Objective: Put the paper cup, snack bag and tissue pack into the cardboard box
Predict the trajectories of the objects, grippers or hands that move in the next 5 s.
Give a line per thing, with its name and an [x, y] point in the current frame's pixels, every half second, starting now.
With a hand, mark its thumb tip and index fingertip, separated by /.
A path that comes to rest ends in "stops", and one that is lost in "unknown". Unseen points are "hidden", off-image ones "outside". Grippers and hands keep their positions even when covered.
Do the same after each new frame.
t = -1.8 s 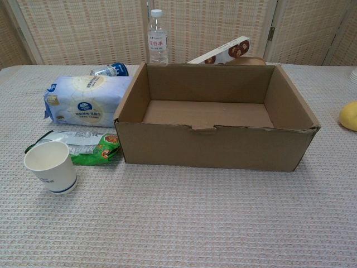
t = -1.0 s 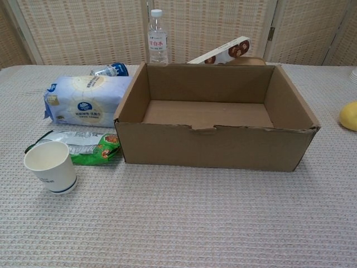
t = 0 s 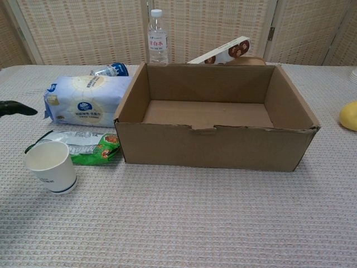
white paper cup: [52, 167] [52, 167] [50, 168] [35, 156] [55, 75] [146, 36] [204, 70] [212, 106] [219, 106] [209, 106] [211, 106]
left robot hand: [0, 166]/[37, 112] [25, 178]/[61, 131] [45, 187]/[76, 149] [40, 167]/[56, 148] [55, 83]/[75, 65] [147, 43]/[167, 24] [188, 62]/[217, 30] [126, 54]/[173, 0] [0, 84]/[18, 25] [23, 154]/[57, 103] [47, 163]/[78, 122]

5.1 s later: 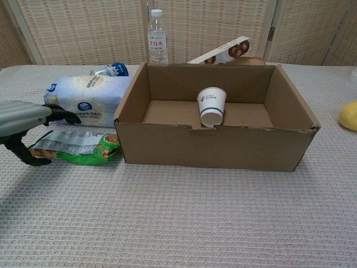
green snack bag: [75, 147] [75, 147] [73, 146] [64, 145] [47, 128] [81, 58] [150, 37] [186, 91] [179, 114] stops
left robot hand: [51, 162]/[81, 122] [58, 161]/[85, 126] [62, 158]/[78, 135] [54, 152]/[65, 134] [35, 132]/[49, 114] [67, 61]/[83, 43] [133, 39]/[149, 20] [171, 68]/[196, 31] [101, 55]/[136, 10] [57, 69]/[90, 27] [66, 88]/[95, 50]

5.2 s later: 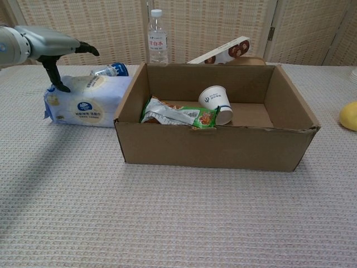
white paper cup: [216, 104] [216, 104] [216, 104] [218, 104] [221, 103] [222, 103] [222, 103] hidden [242, 104] stops
light blue tissue pack: [89, 101] [89, 101] [89, 100] [86, 76] [82, 35] [142, 14] [208, 55] [199, 94] [204, 97] stops
left robot hand: [70, 91]/[99, 55] [73, 101]/[99, 68] [73, 107]/[95, 77] [71, 84]/[92, 55] [64, 41]/[89, 12] [118, 18]/[147, 2] [180, 59]/[211, 14] [154, 59]/[191, 14] [53, 12]/[90, 1] outside outside

